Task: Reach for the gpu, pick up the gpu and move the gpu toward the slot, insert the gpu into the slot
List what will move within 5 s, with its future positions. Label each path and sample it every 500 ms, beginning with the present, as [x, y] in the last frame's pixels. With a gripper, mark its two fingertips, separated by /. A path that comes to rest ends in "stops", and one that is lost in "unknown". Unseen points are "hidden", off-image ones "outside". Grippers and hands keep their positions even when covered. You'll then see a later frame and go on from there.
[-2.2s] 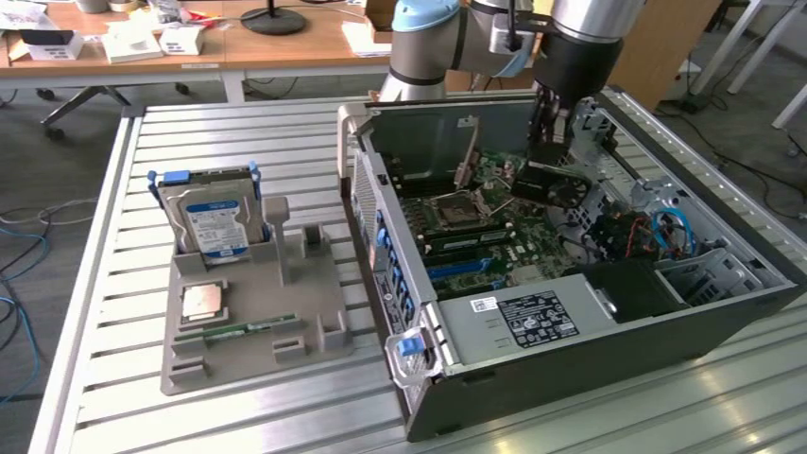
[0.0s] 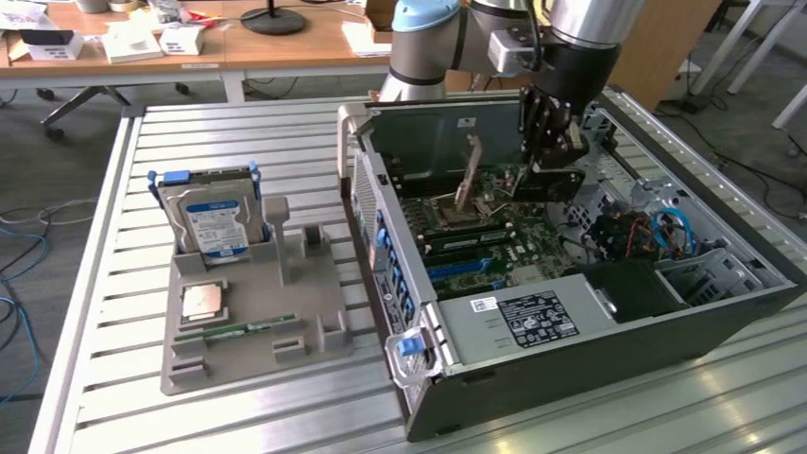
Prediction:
graphics card: [521, 183] [520, 185] [520, 186] [520, 188] [520, 192] [516, 197] [509, 205] [494, 212] [485, 219] [481, 223] [477, 228]
gripper: [525, 173]/[530, 181] [525, 174]/[530, 182] [524, 174]/[531, 183] [525, 176]/[531, 184] [526, 178]/[531, 186] [525, 184]/[531, 192] [518, 191]/[524, 199] [501, 198]/[507, 207] [488, 205]/[493, 214] [483, 211]/[489, 220] [478, 217]/[482, 226]

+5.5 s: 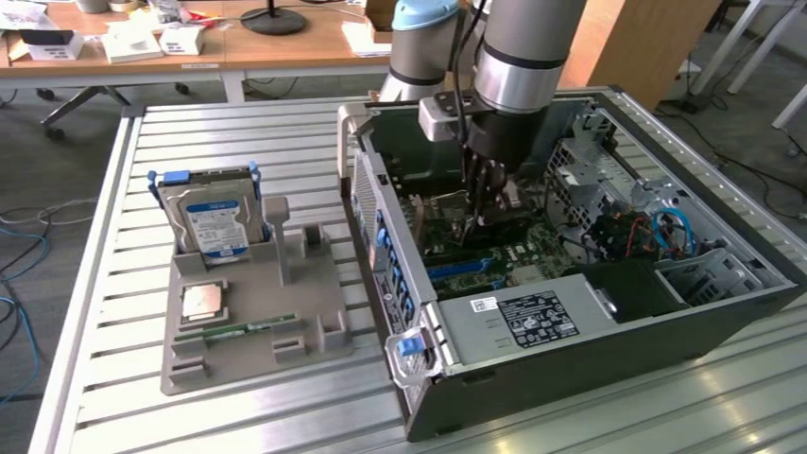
graphics card: [473, 233] [472, 234] [472, 235] [471, 236] [471, 237] [469, 239] [466, 242] stops
gripper: [473, 223]/[478, 232] [471, 221]/[475, 230] [471, 221]/[475, 230] [472, 226]/[477, 236] [471, 225]/[476, 235] [471, 225]/[476, 235] [465, 229]/[470, 239] [461, 234]/[465, 244] stops

